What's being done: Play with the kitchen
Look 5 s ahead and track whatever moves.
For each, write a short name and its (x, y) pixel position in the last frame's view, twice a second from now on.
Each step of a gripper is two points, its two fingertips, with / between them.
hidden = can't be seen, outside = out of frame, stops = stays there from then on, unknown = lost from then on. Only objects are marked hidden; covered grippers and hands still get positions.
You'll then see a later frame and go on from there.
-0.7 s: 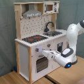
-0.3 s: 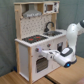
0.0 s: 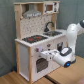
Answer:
gripper: (42, 51)/(48, 49) (40, 51)/(46, 49) (38, 51)/(43, 49) (35, 51)/(41, 48) (37, 49)/(38, 49) stops

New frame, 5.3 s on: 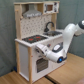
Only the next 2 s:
gripper: (37, 50)/(37, 50) (37, 50)/(37, 50) (36, 47)/(38, 53) (39, 49)/(41, 55) (41, 49)/(43, 55)

